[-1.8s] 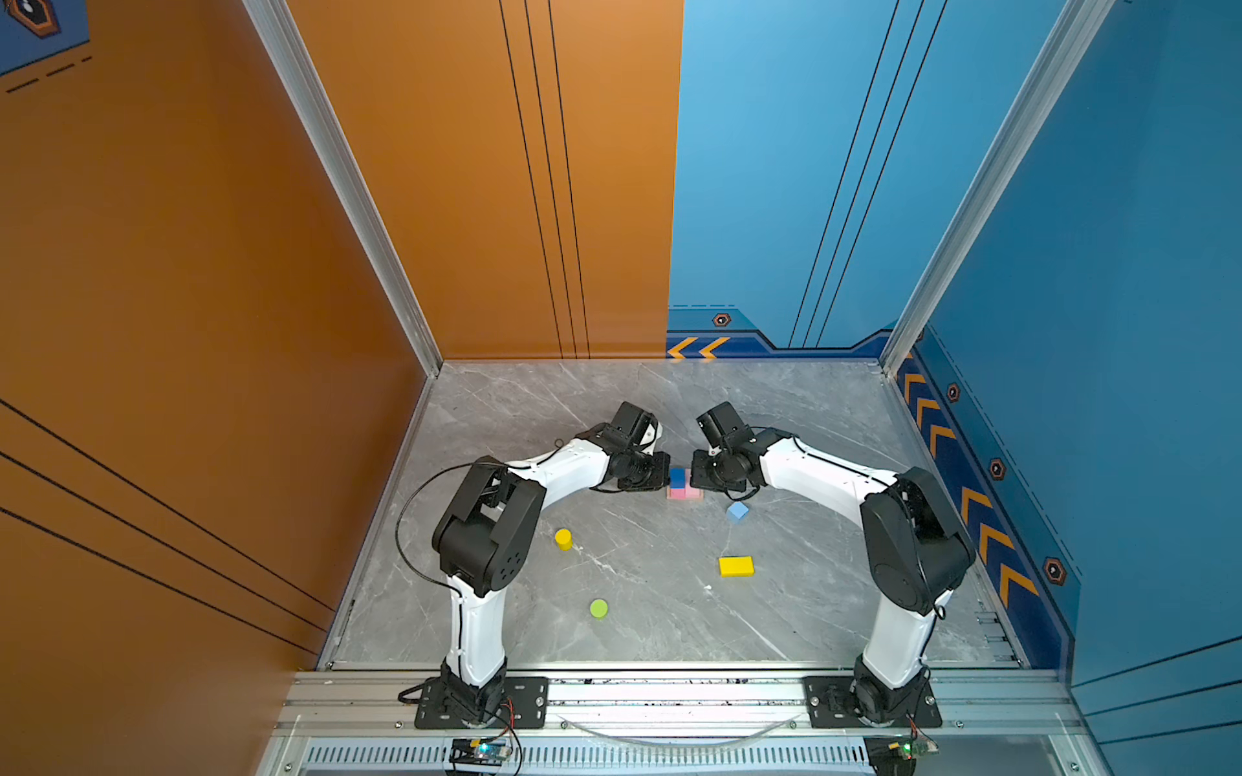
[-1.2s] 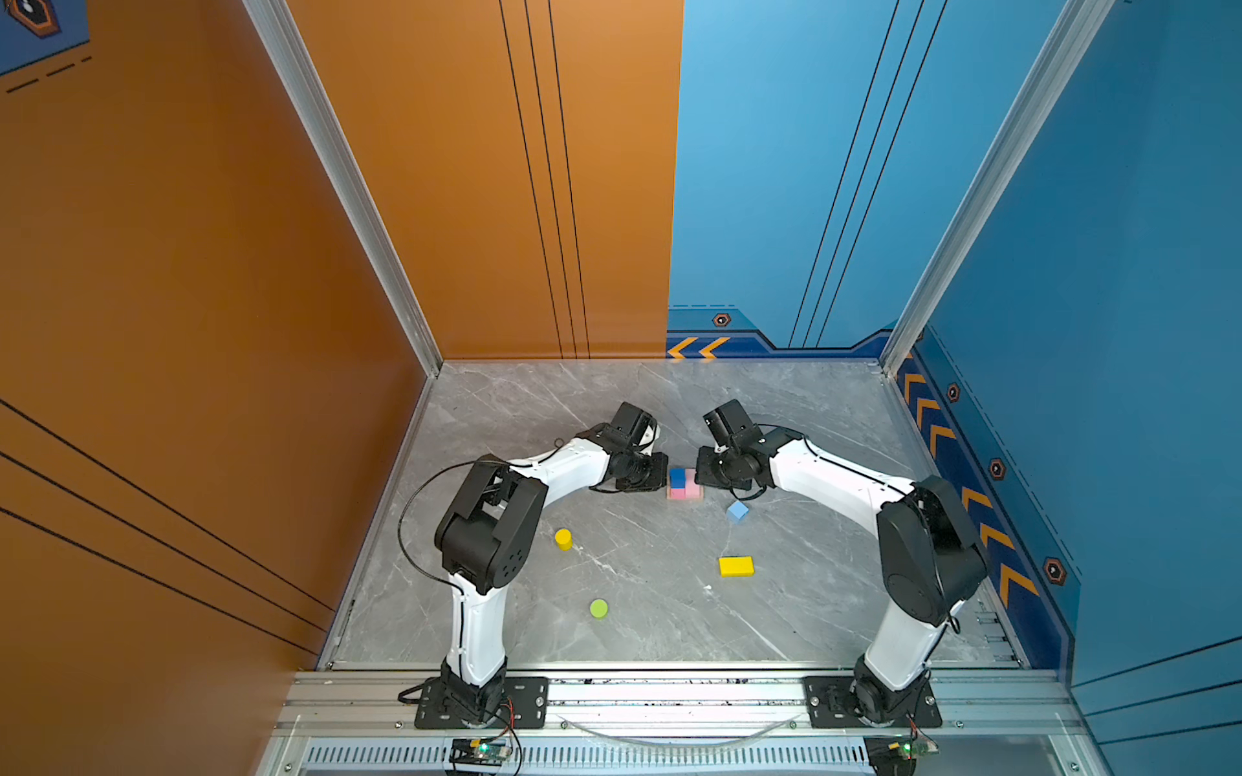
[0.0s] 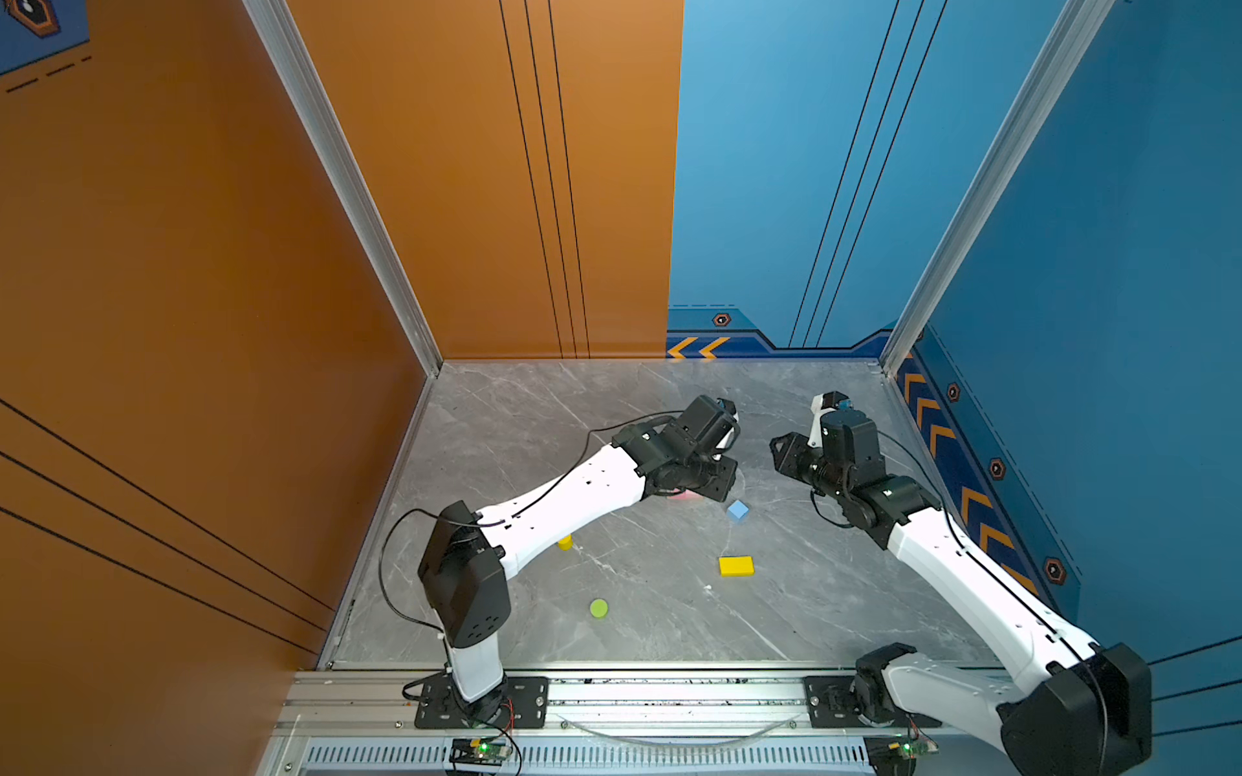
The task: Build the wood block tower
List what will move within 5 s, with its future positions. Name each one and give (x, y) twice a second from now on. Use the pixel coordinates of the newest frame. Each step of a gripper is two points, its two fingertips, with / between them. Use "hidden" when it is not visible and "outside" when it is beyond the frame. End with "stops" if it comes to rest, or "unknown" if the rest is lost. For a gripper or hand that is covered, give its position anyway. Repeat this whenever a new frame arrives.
robot's left gripper: (713, 474)/(734, 482) (743, 479)/(765, 490) (725, 501)/(751, 518) (723, 496)/(750, 513) (726, 501)/(745, 513) (730, 505)/(743, 513) (730, 505)/(741, 512) (709, 471)/(721, 475) (698, 466)/(711, 469) stops
robot's right gripper: (771, 443)/(783, 448) (798, 454)/(811, 461) (810, 457)/(824, 466) stops

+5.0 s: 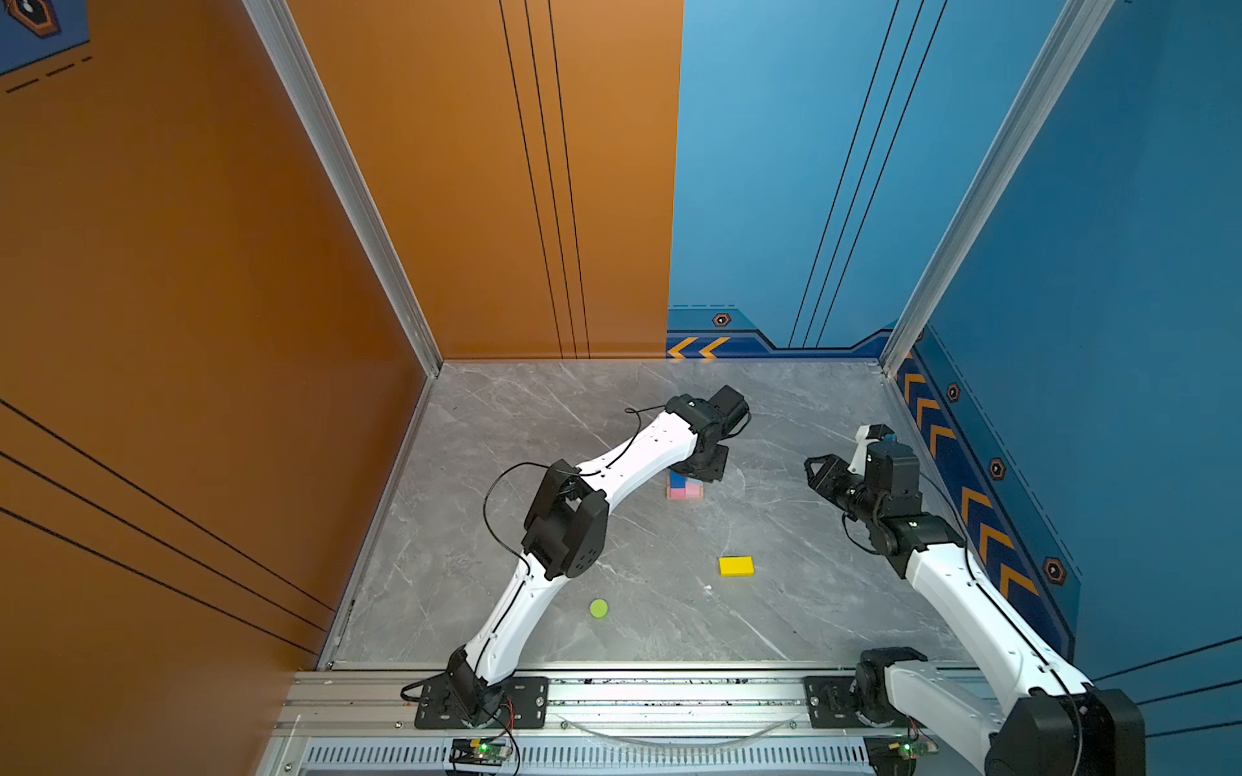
robot's left gripper: (691, 471)/(704, 473) (691, 472)/(704, 475) (690, 472)/(705, 475) (689, 472)/(705, 476) (689, 472)/(705, 476) (689, 472)/(705, 476) (694, 462)/(711, 466) (671, 450)/(690, 454) (651, 463)/(666, 463) (657, 469)/(671, 468) (661, 474)/(674, 473)
robot's right gripper: (807, 462)/(820, 471) (806, 462)/(820, 471) (806, 462)/(820, 471) (806, 462)/(820, 471) (806, 462)/(819, 472) (805, 462)/(819, 471) (794, 464)/(808, 473) (752, 458)/(768, 466) (716, 464)/(732, 471) (701, 462)/(716, 469) (697, 465)/(711, 471)

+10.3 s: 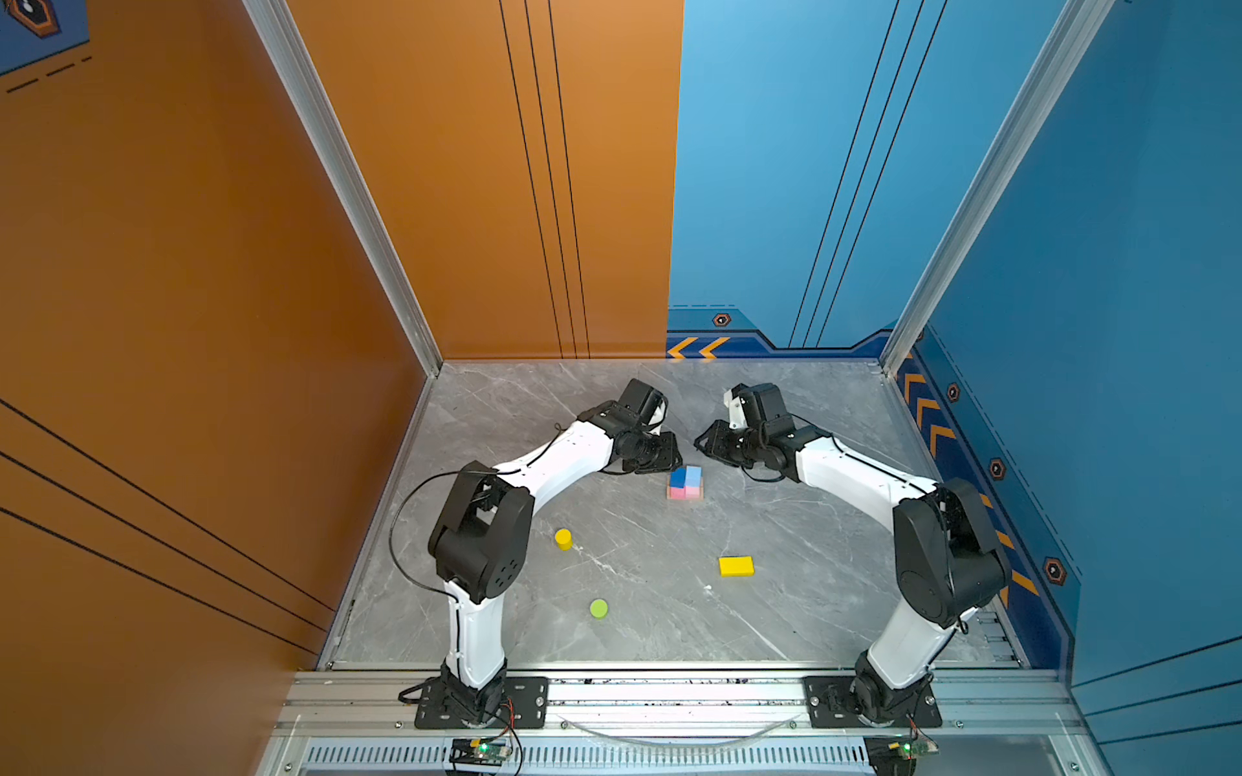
robot's left gripper: (665, 465)/(681, 463) (656, 499)/(656, 499) (671, 489)/(671, 489) (675, 489)/(675, 489) (676, 490)/(676, 489) (681, 483)/(681, 483) (690, 490)/(691, 490) (662, 433)/(662, 433) (670, 437)/(670, 437) (677, 450)/(677, 450) (678, 452)/(678, 452)
robot's right gripper: (696, 443)/(705, 447) (703, 445)/(704, 445) (717, 466)/(718, 466) (719, 470)/(720, 471) (719, 471)/(720, 471) (719, 470)/(719, 470) (719, 471)/(720, 471) (716, 473)/(716, 474) (706, 479)/(707, 480) stops

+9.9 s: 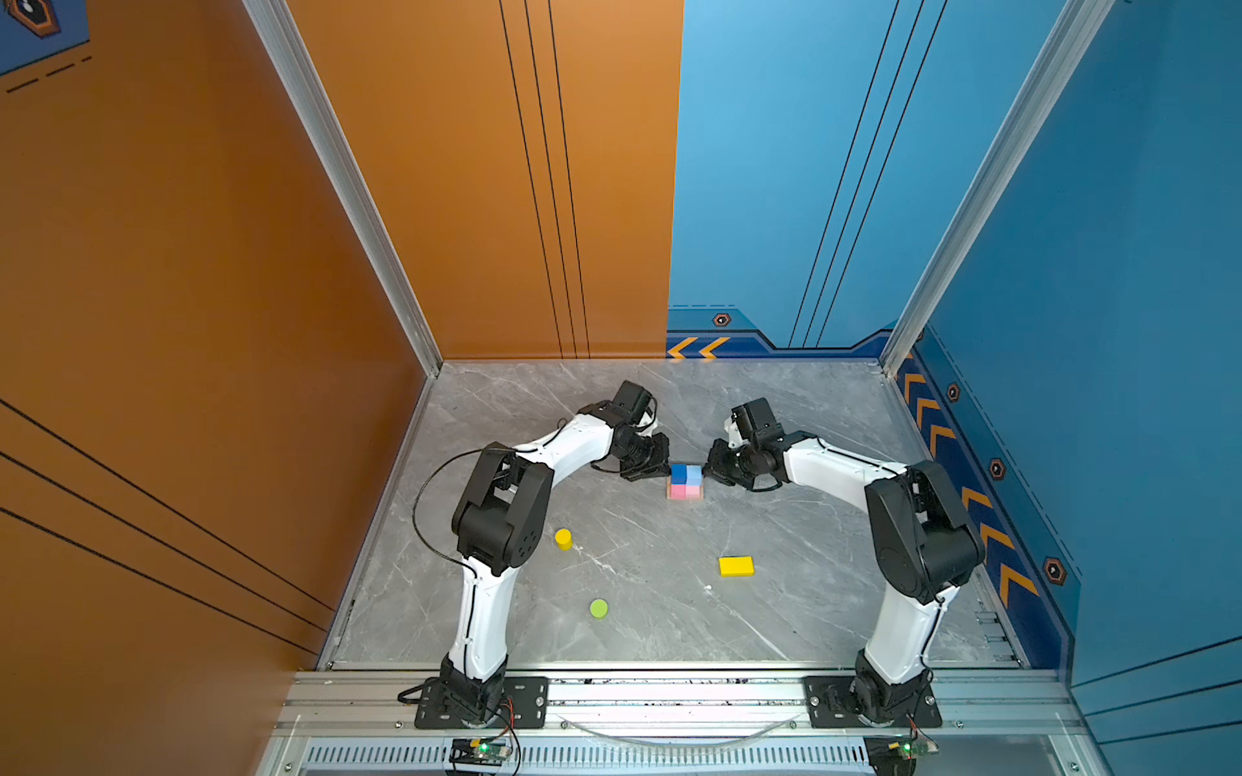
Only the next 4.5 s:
robot's left gripper: (671, 473)/(671, 473) (669, 475)/(670, 475) (659, 463)/(659, 463) (644, 466)/(644, 466) (616, 480)/(632, 477) (603, 492)/(623, 490) stops
robot's right gripper: (703, 471)/(704, 471) (704, 472)/(705, 472) (712, 469)/(714, 470) (716, 493)/(738, 498) (719, 547)/(759, 548) (720, 576)/(767, 572) (720, 568)/(763, 567) (718, 571)/(759, 569) stops

